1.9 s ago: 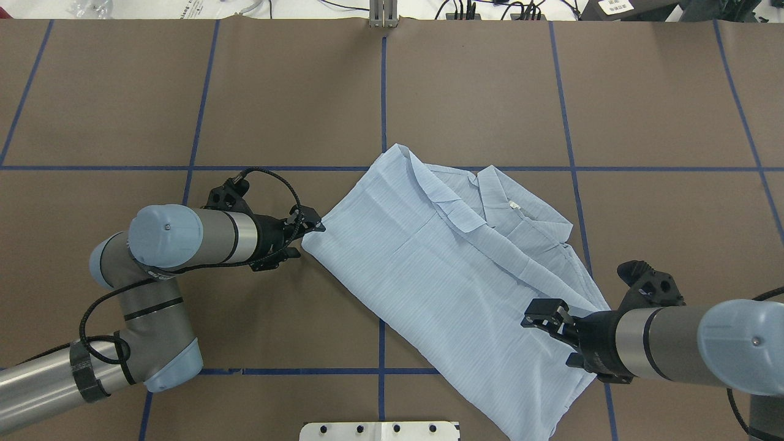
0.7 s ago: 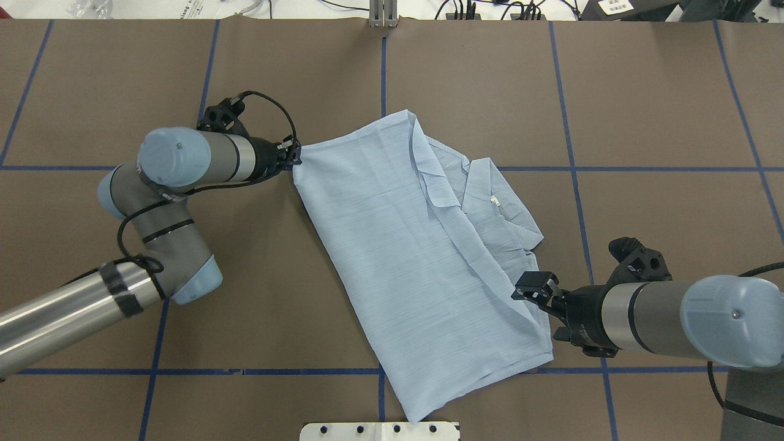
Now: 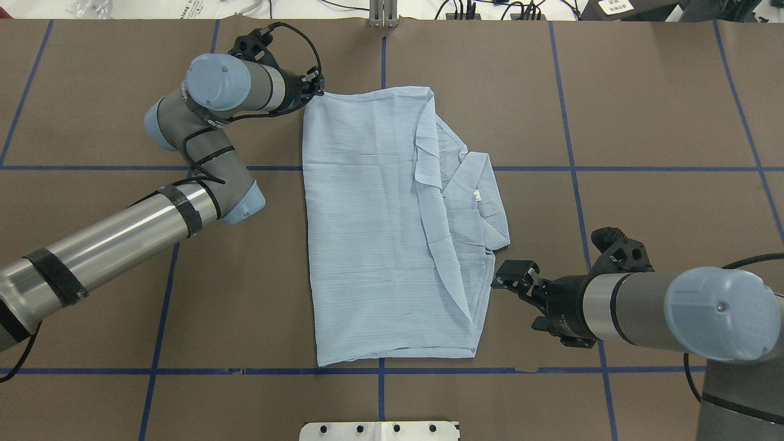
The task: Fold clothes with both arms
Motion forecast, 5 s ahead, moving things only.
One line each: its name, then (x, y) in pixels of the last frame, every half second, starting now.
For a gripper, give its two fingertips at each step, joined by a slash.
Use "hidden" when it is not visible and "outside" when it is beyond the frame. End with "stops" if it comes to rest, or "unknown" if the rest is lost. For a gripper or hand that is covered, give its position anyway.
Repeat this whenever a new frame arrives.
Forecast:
robot's left gripper: (314, 97)/(319, 94) (289, 121)/(313, 104) (277, 128)/(302, 110) (255, 133)/(279, 115) (241, 130)/(264, 111) (236, 124)/(260, 105) (234, 121)/(258, 101) (234, 121)/(257, 101) (230, 123)/(254, 103) stops
robot's right gripper: (495, 284)/(532, 321) (466, 296)/(510, 319) (442, 320)/(491, 313) (447, 318)/(490, 298) (460, 299)/(501, 276) (505, 296)/(547, 273) (520, 296)/(564, 276) (472, 307)/(522, 312) (451, 314)/(489, 349) (453, 320)/(483, 363) (447, 317)/(475, 359)

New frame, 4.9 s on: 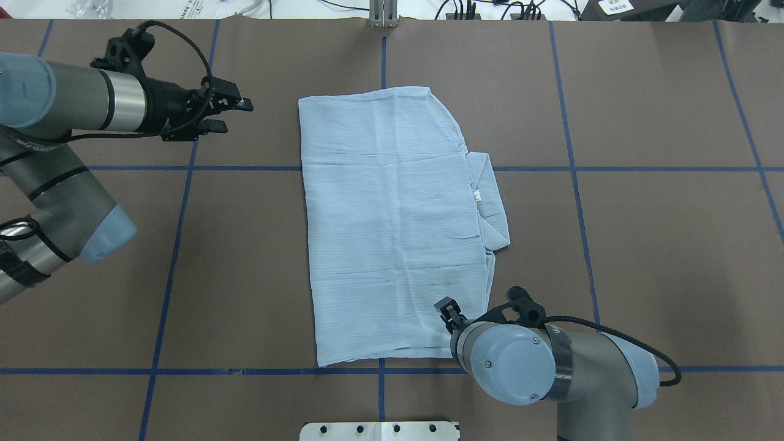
robot's left gripper: (228, 126)/(251, 106) (229, 125)/(252, 105) (229, 124)/(253, 104) (229, 124)/(253, 104) (229, 124)/(252, 104) (227, 124)/(251, 104) (232, 148)/(253, 122) (254, 233)/(274, 205) (284, 319)/(304, 291) (297, 374)/(315, 347) (303, 380)/(319, 357)
robot's right gripper: (447, 317)/(475, 359) (449, 317)/(476, 358) (452, 318)/(478, 358) (454, 321)/(478, 358) (456, 329)/(473, 353) (461, 340)/(462, 342) (459, 341)/(459, 342) (455, 349)/(456, 350) (455, 359)/(455, 359) stops

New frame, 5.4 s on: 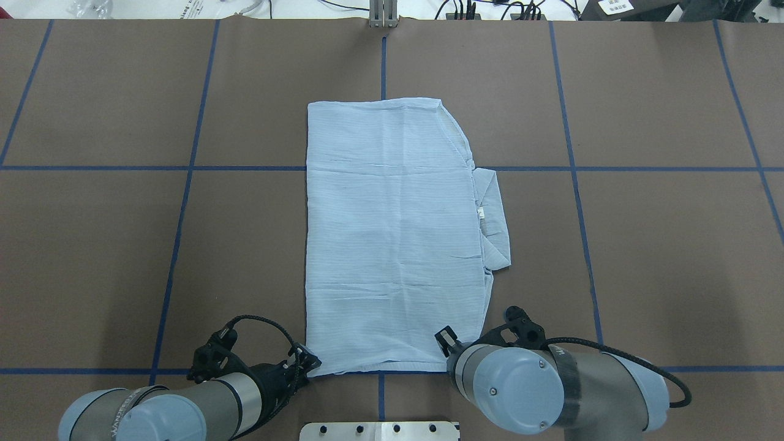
light blue shirt: (398, 236) (398, 237) (398, 237) (400, 223) (398, 202) (396, 188) (394, 182) (393, 178) (393, 174) stops
robot's left gripper: (305, 378)/(318, 359) (313, 368)/(313, 368) (318, 366)/(318, 366) (321, 335)/(321, 335) (307, 231)/(307, 231) (311, 158)/(311, 158) (315, 125)/(315, 125) (309, 110)/(309, 110) (301, 114)/(313, 99) (279, 110)/(307, 82) (208, 106)/(244, 94)
robot's right gripper: (453, 360)/(454, 361) (453, 360)/(453, 361) (452, 359)/(452, 360) (465, 328)/(465, 329) (468, 236)/(469, 237) (457, 166)/(458, 167) (441, 139)/(442, 140) (435, 124)/(436, 125) (427, 106)/(442, 118) (456, 73)/(491, 95) (546, 74)/(586, 89)

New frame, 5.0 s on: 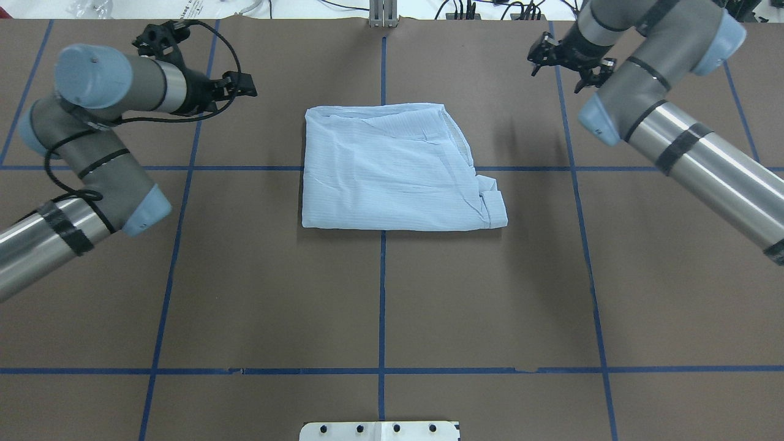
robot's left gripper: (217, 107)/(253, 93) (89, 100)/(129, 107) outside outside outside outside outside outside outside outside outside
robot's right gripper: (535, 74)/(574, 89) (653, 84)/(698, 88) (767, 131)/outside outside outside outside outside outside outside outside outside

